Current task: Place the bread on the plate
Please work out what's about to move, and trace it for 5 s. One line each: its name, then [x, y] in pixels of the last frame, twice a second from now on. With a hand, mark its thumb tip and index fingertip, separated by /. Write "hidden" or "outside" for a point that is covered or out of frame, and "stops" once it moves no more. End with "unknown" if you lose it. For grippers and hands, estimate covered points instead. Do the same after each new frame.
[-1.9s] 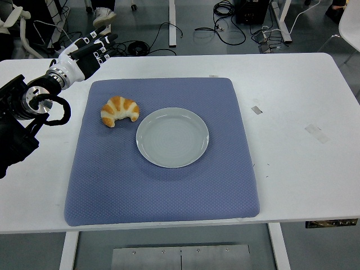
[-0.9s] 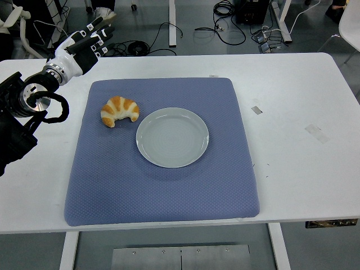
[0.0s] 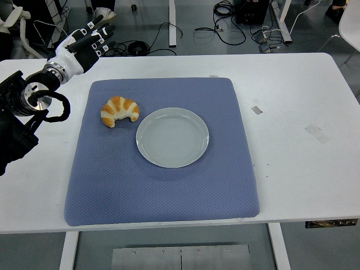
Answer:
black and white robot hand: [115, 26]/[102, 16] [117, 32]/[105, 22] [118, 29]/[105, 17] [135, 46]/[119, 22] [145, 70]/[136, 33] [134, 107]/[136, 69] [119, 101]/[125, 61] [113, 115]/[125, 76] [118, 121]/[130, 83] [120, 123]/[130, 85] [119, 120]/[129, 92]

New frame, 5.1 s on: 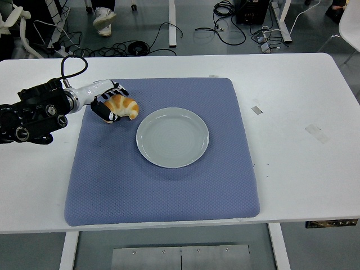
croissant bread: [120, 108] [123, 88] [141, 95] [156, 109] [172, 122] [178, 127] [177, 127] [175, 129] [173, 131] stops
black and white robot hand: [119, 119]/[128, 94] [123, 97]/[130, 77] [142, 105]/[148, 84] [156, 118]/[166, 97] [170, 132]/[182, 112] [176, 137]/[189, 118] [175, 136]/[188, 118] [173, 138]/[186, 120] [172, 139]/[188, 113] [170, 131]/[187, 94] [169, 114]/[179, 72]

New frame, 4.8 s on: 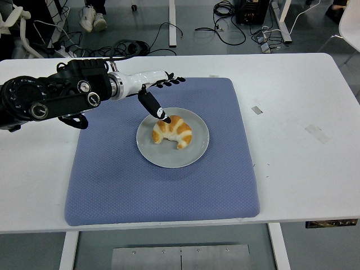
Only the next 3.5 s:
black and white robot hand: [170, 122]/[185, 80] [166, 102]/[168, 59] [147, 75]/[141, 35] [119, 56]/[106, 28] [114, 52]/[99, 32] [114, 52]/[100, 38] [118, 55]/[106, 41] [123, 57]/[112, 43]

